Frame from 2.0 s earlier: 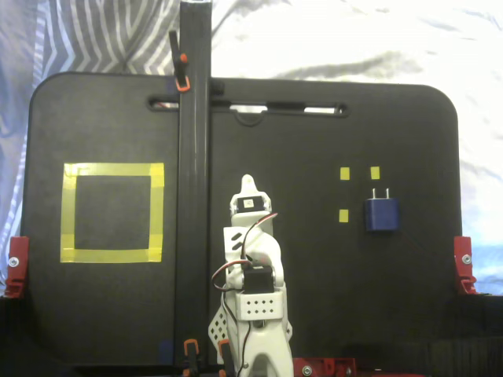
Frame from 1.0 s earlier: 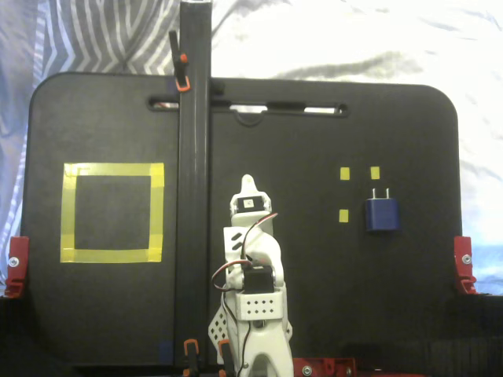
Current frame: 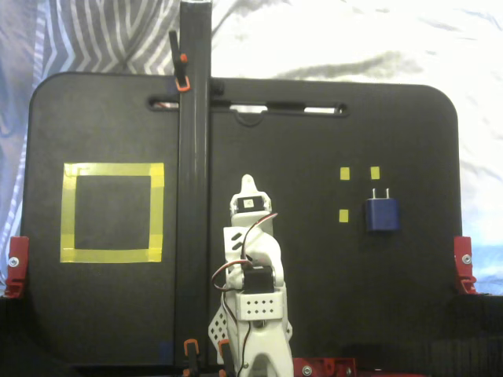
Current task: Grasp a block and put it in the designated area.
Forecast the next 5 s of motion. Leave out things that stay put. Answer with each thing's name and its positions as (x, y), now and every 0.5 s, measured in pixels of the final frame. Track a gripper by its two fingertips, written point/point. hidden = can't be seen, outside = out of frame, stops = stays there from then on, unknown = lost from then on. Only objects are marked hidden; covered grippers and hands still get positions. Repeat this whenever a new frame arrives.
white robot gripper: (248, 176)/(248, 180) (249, 174)/(249, 178) (251, 172)/(251, 176) (258, 162)/(260, 165) (265, 150)/(269, 152) (282, 165)/(288, 166) (314, 189)/(320, 191) (339, 201)/(348, 203) (362, 210)/(374, 211) (376, 217)/(395, 218) (357, 213)/(398, 218)

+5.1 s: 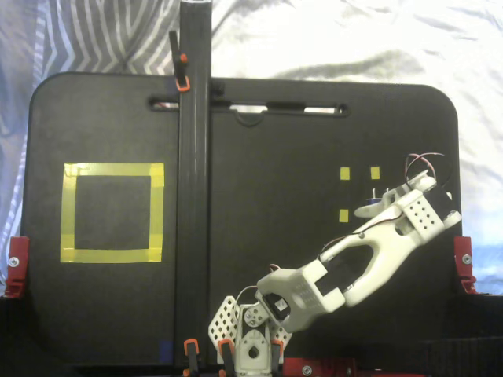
white robot gripper: (354, 213)/(398, 218) (351, 216)/(400, 218) (348, 217)/(399, 217) (358, 218)/(398, 217) (358, 216)/(397, 215) (358, 215)/(396, 213) (339, 199)/(375, 198) (318, 182)/(353, 183) (281, 164)/(315, 166) (227, 163)/(261, 162) (171, 181)/(205, 178)

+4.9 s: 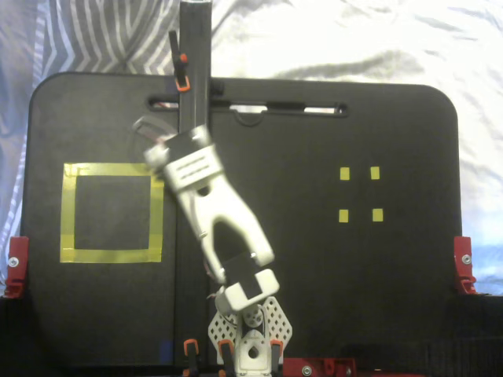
white robot gripper: (176, 178)/(210, 175) (137, 198)/(171, 196) (126, 202)/(160, 201) (116, 206)/(149, 205) (105, 210)/(138, 210) (104, 210)/(138, 210) (100, 209)/(135, 207) (96, 209)/(132, 205) (106, 196)/(136, 191) (126, 173)/(143, 169) (155, 149)/(162, 146)

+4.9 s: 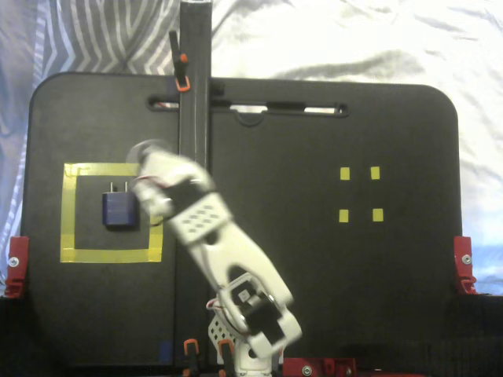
white robot gripper: (141, 156)/(149, 152) (209, 123)/(213, 125) (231, 130)/(234, 134) (246, 135)/(246, 140) (248, 145)/(248, 149) (248, 163)/(248, 167) (248, 167)/(248, 171) (248, 171)/(248, 175) (248, 176)/(248, 180) (251, 176)/(251, 180) (252, 176)/(252, 180)

